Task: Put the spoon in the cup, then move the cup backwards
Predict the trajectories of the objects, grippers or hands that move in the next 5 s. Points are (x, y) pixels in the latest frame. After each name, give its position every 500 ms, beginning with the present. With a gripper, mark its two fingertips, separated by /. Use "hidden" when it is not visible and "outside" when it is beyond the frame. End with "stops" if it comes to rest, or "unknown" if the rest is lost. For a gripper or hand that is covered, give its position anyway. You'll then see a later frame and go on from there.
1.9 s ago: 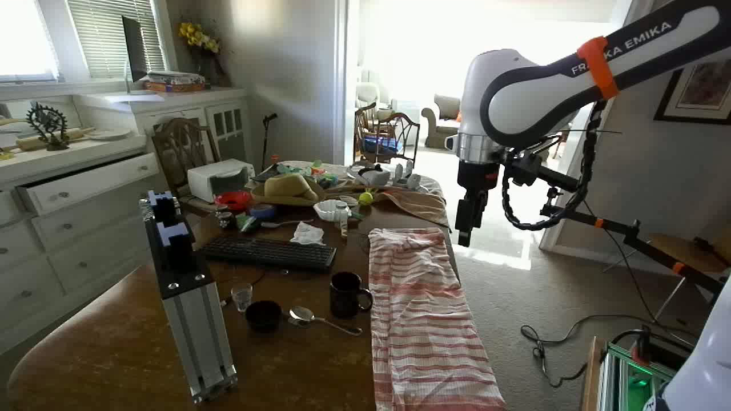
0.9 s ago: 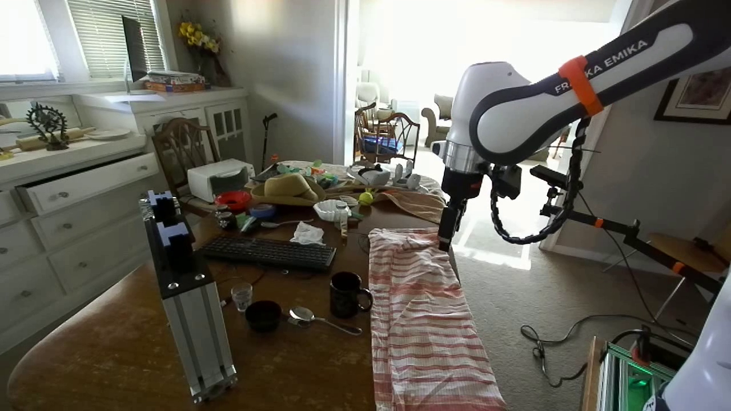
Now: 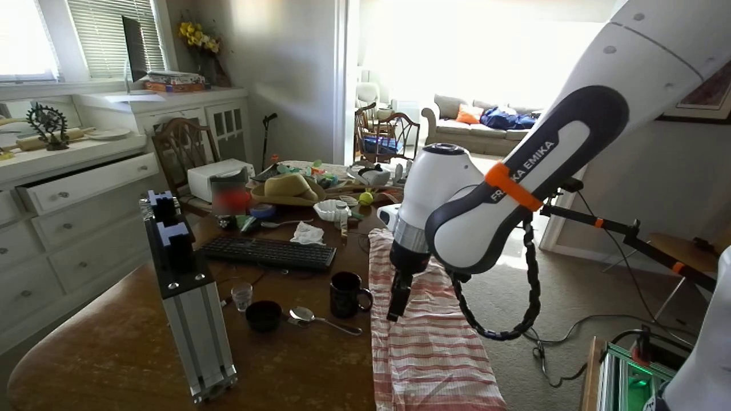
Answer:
gripper: (396, 288)/(392, 318) (368, 306)/(362, 336) (350, 304)/(342, 332) (348, 303)/(340, 332) (347, 304)/(338, 335) (339, 310)/(329, 342) (330, 309)/(321, 340) (321, 311)/(315, 344) (321, 312)/(315, 344) (321, 309)/(315, 340) (323, 311)/(315, 338)

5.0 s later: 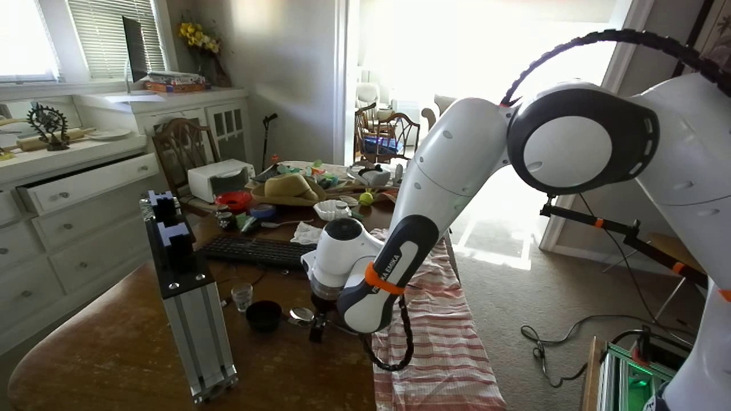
metal spoon: (321, 321) (321, 321) (321, 321) (321, 321) (321, 320) (320, 317) (319, 314) (340, 282) (361, 251) (380, 232) (388, 244)
gripper: (323, 311)/(315, 338) (326, 313)/(316, 335) (330, 310)/(320, 326) (327, 315)/(317, 330) (323, 319)/(318, 328) (323, 322)/(321, 324) (320, 313)/(319, 315) (323, 274)/(322, 275) (357, 236)/(357, 237) (383, 231)/(384, 232) (391, 245)/(392, 247)

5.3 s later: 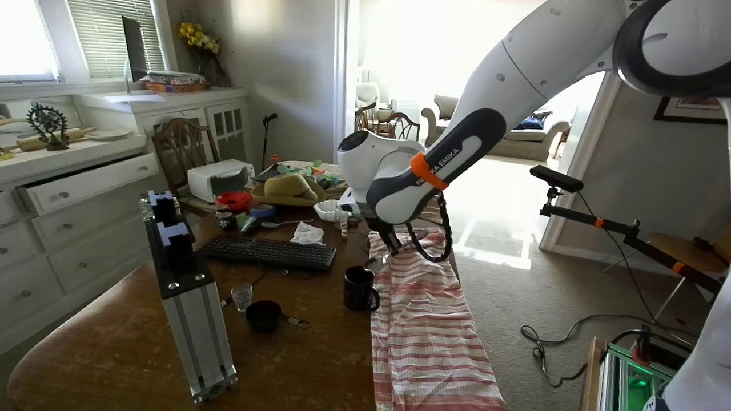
metal spoon: (392, 252) (382, 258) (377, 261) (371, 264) (368, 267) stops
gripper: (393, 251)/(395, 253) (386, 256)/(387, 257) (377, 256)/(378, 257) (372, 261)/(373, 263) (371, 263)/(372, 265) (370, 265)/(371, 266) (364, 259)/(373, 271) (361, 245)/(372, 269) (382, 231)/(383, 256) (406, 251)/(396, 274) (410, 273)/(393, 291)

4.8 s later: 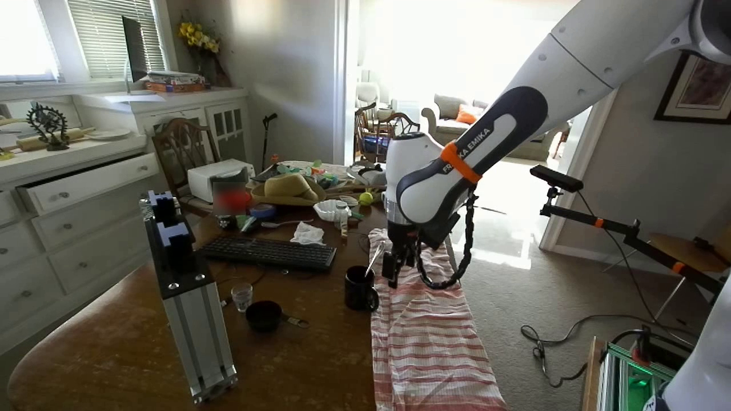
metal spoon: (368, 272) (368, 272) (368, 272) (368, 272) (367, 271) (364, 271) (362, 271) (360, 270) (348, 261) (329, 245) (314, 237)
black mug: (360, 290) (360, 290) (360, 290) (360, 290) (359, 290) (357, 289) (355, 288) (353, 287) (341, 278) (322, 262) (307, 254)
gripper: (409, 267)/(394, 286) (410, 273)/(392, 291) (402, 277)/(384, 296) (390, 281)/(370, 298) (380, 290)/(370, 299) (371, 293)/(367, 296) (370, 292)/(362, 298) (366, 291)/(361, 295) (364, 287)/(360, 290) (344, 268)/(340, 271) (311, 249)/(307, 253)

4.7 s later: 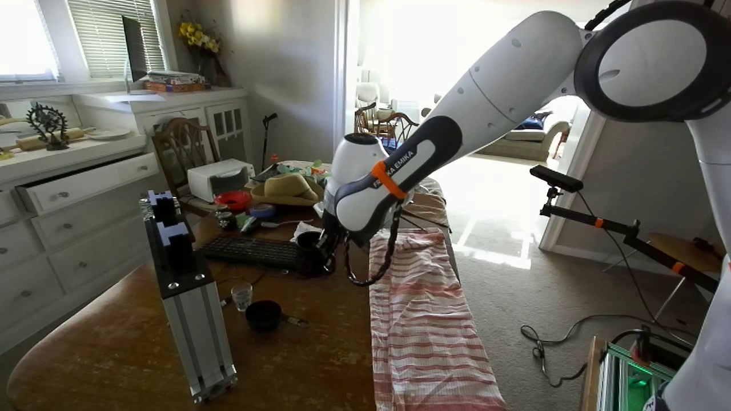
metal spoon: (320, 237) (310, 237) (299, 236) (288, 237) (282, 245) (280, 251) (279, 256) (274, 259) (271, 257) stops
black mug: (313, 255) (303, 254) (292, 254) (281, 256) (276, 262) (275, 269) (274, 274) (268, 276) (265, 274) stops
gripper: (329, 258)/(325, 262) (306, 248)/(302, 252) (307, 250)/(303, 254) (297, 256)/(293, 260) (289, 265)/(285, 269) (292, 270)/(288, 274) (291, 273)/(287, 277) (284, 276)/(280, 280) (279, 274)/(275, 278) (277, 273)/(272, 277) (278, 259)/(261, 274)

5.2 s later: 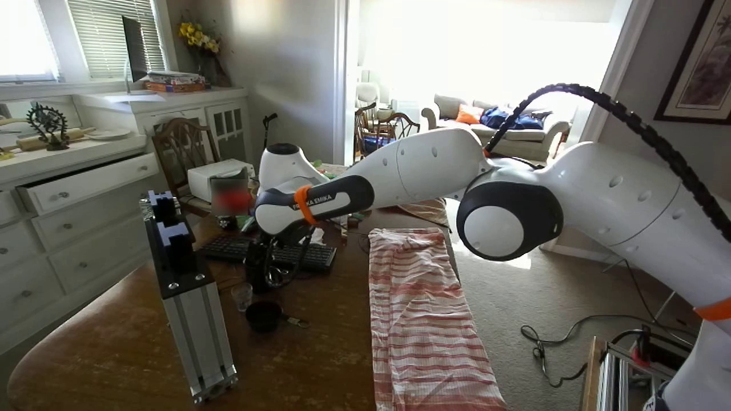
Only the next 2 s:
gripper: (280, 247)/(260, 265) (286, 216)/(265, 231) (306, 200)/(290, 214) (340, 209)/(322, 222) (361, 236)/(336, 251)

